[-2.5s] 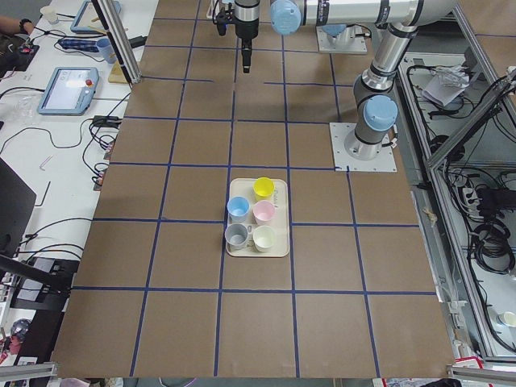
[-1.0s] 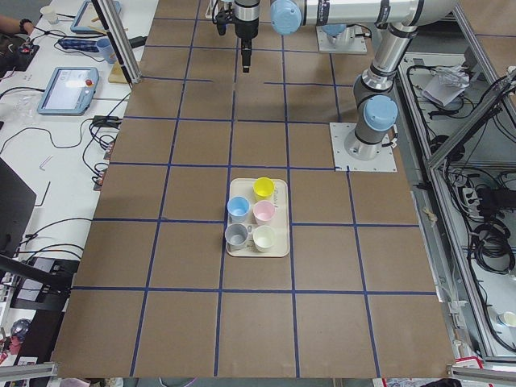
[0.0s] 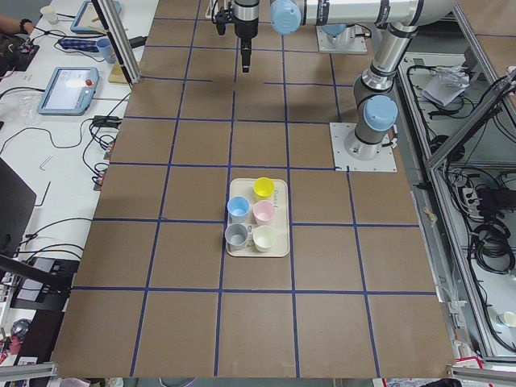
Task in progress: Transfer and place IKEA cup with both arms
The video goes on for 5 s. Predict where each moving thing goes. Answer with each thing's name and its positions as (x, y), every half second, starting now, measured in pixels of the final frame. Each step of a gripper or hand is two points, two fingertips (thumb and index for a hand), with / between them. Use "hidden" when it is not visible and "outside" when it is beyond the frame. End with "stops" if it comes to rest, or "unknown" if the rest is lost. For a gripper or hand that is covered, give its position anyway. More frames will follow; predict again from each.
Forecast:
robot's left gripper: (245, 73)/(245, 57) (242, 71)/(240, 52) (239, 50)/(237, 27) (235, 23)/outside outside outside outside outside outside outside outside

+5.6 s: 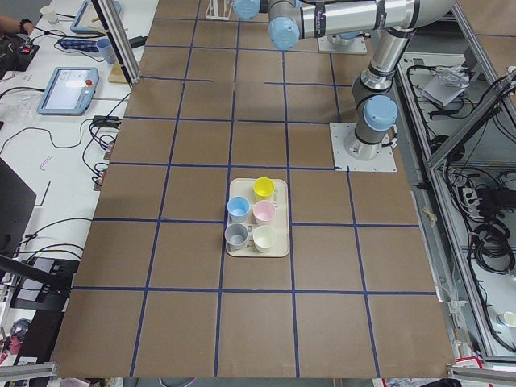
light blue cup: hidden hidden (237, 26) (237, 65) (237, 105) (236, 145) (236, 161) (236, 178) (238, 188) stops
human hand: (29, 30)/(33, 31) (29, 30)/(33, 31) (29, 30)/(33, 31) (29, 30)/(33, 31) (29, 30)/(33, 31) (29, 30)/(33, 31) (34, 22)/(38, 21) (39, 15)/(44, 10) (41, 11)/(47, 3) stops
robot's left gripper: outside outside (230, 15)/(230, 14) (233, 57)/(233, 56) (238, 100)/(238, 99) (240, 142)/(240, 141) (237, 165)/(237, 164) (239, 177)/(239, 176) (241, 183)/(241, 182) (240, 188)/(242, 177) (239, 177)/(243, 156)

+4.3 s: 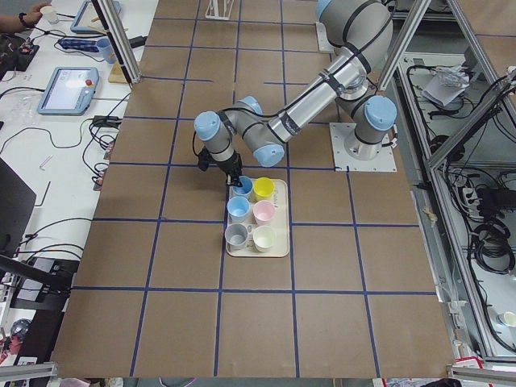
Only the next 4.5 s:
robot's left gripper: (241, 186)/(242, 182) (239, 184)/(243, 165) (234, 152)/(238, 132) (237, 94)/(240, 77) (252, 73)/(255, 58) stops

